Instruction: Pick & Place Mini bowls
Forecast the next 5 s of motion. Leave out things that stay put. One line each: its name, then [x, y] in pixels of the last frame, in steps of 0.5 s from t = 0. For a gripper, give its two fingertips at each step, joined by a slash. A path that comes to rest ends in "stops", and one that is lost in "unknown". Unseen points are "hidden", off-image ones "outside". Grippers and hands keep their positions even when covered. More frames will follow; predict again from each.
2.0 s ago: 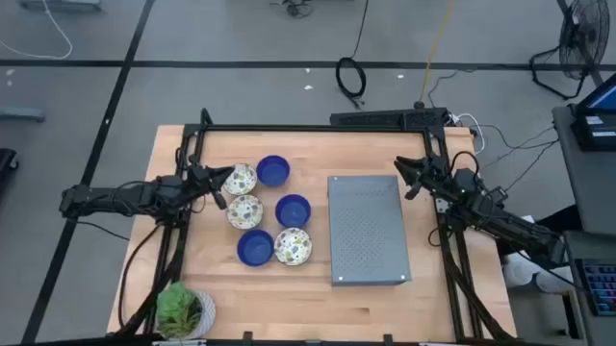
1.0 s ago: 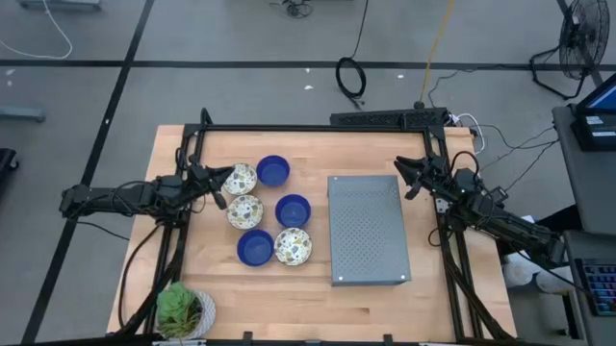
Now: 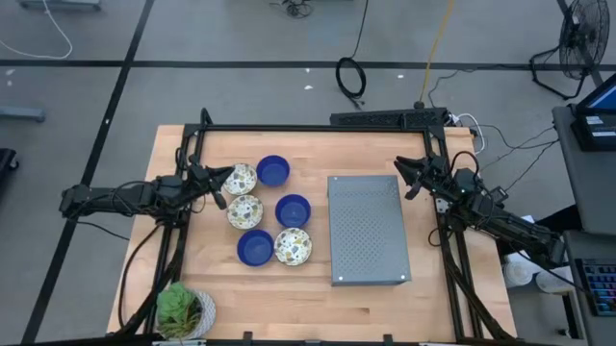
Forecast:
robot's left gripper: [235, 168]/[235, 169] [235, 168]/[235, 169] [235, 168]/[235, 169] [235, 168]/[235, 169] [238, 174]/[239, 176] [238, 178]/[239, 180] [222, 169]/[232, 175] [219, 175]/[228, 179] [221, 178]/[230, 181] [220, 181]/[229, 184] [222, 176]/[231, 179]

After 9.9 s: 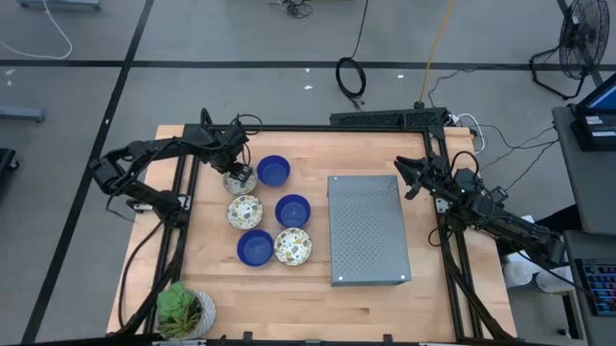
yellow bowl with speckled white inside: [240, 180] [240, 180] [240, 180] [246, 164] [278, 162] [319, 162] [342, 150] [347, 133] [347, 125] stops
robot's left gripper: [230, 171]/[238, 175] [231, 171]/[239, 175] [232, 172]/[238, 175] [233, 157]/[233, 157] [274, 134]/[274, 135] [318, 148]/[318, 148] [339, 129]/[339, 130] [343, 116]/[343, 116] [338, 111]/[339, 112] stops
robot's right gripper: [393, 164]/[395, 160] [393, 164]/[395, 160] [393, 164]/[395, 160] [393, 164]/[395, 161] [393, 164]/[395, 161] [393, 164]/[395, 161] [399, 156]/[400, 154] [394, 154]/[396, 150] [371, 146]/[379, 138] [370, 152]/[378, 143] [370, 151]/[378, 143]

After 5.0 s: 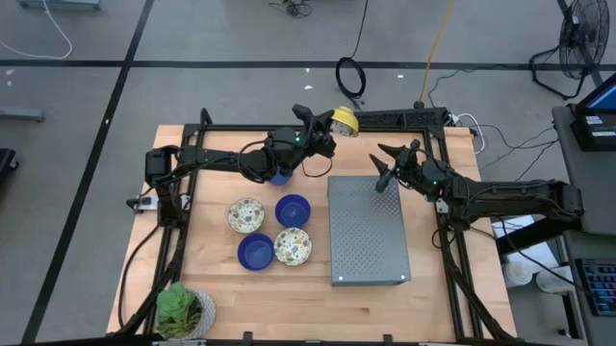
yellow bowl with speckled white inside: [344, 122] [331, 111] [337, 147] [328, 151] [318, 159] [289, 166] [282, 170] [299, 168] [307, 166] [311, 164] [314, 161]
robot's left gripper: [335, 109]/[335, 110] [322, 101]/[322, 102] [332, 134]/[332, 135] [323, 136]/[323, 136] [313, 148]/[313, 148] [277, 151]/[277, 152] [275, 158]/[276, 158] [294, 153]/[294, 153] [298, 157]/[298, 158] [302, 162]/[303, 162] [302, 162]/[303, 163]
robot's right gripper: [370, 151]/[378, 143] [376, 146]/[384, 137] [365, 175]/[370, 163] [355, 179]/[364, 168] [356, 180]/[365, 170] [356, 179]/[365, 169] [349, 187]/[357, 176] [328, 183]/[338, 172] [318, 197]/[326, 184] [318, 178]/[327, 167] [324, 165]/[327, 162]

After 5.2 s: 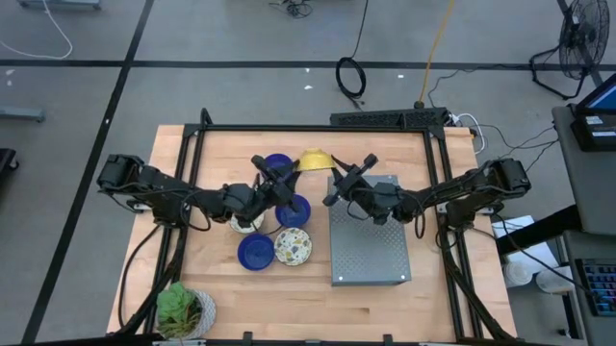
yellow bowl with speckled white inside: [316, 161] [331, 162] [349, 159] [368, 172] [381, 188] [382, 198] [385, 199] [390, 190] stops
robot's left gripper: [302, 161]/[305, 166] [297, 166]/[306, 178] [290, 176]/[292, 191] [275, 172]/[276, 187] [253, 167]/[253, 181] stops
robot's right gripper: [326, 163]/[328, 162] [344, 151]/[344, 151] [361, 142]/[361, 142] [376, 161]/[376, 161] [386, 176]/[386, 176] [386, 187]/[386, 186] [388, 188]/[388, 188] [394, 173]/[394, 173] [397, 174]/[397, 174] [396, 177]/[396, 177] [396, 180]/[396, 180]

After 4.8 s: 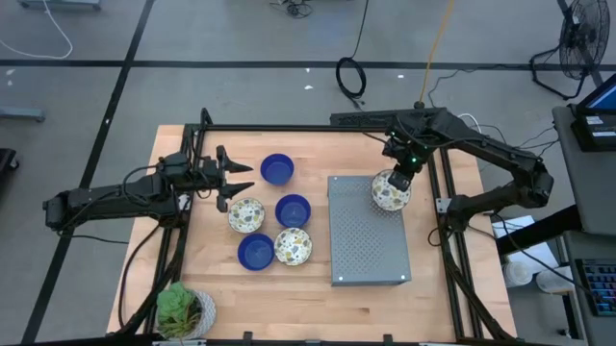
robot's left gripper: [254, 169]/[254, 183] [254, 169]/[254, 183] [254, 169]/[254, 183] [254, 169]/[254, 183] [254, 169]/[254, 183] [254, 169]/[254, 183] [254, 169]/[254, 183] [254, 169]/[254, 183] [254, 170]/[254, 183] [256, 174]/[255, 188] [265, 188]/[262, 202]
robot's right gripper: [397, 179]/[397, 179] [395, 180]/[396, 179] [392, 179]/[394, 177] [392, 180]/[396, 173] [399, 178]/[403, 170] [413, 171]/[418, 163] [416, 160]/[414, 149] [407, 188]/[399, 176] [430, 246]/[418, 235] [418, 250]/[407, 239] [415, 251]/[403, 241]

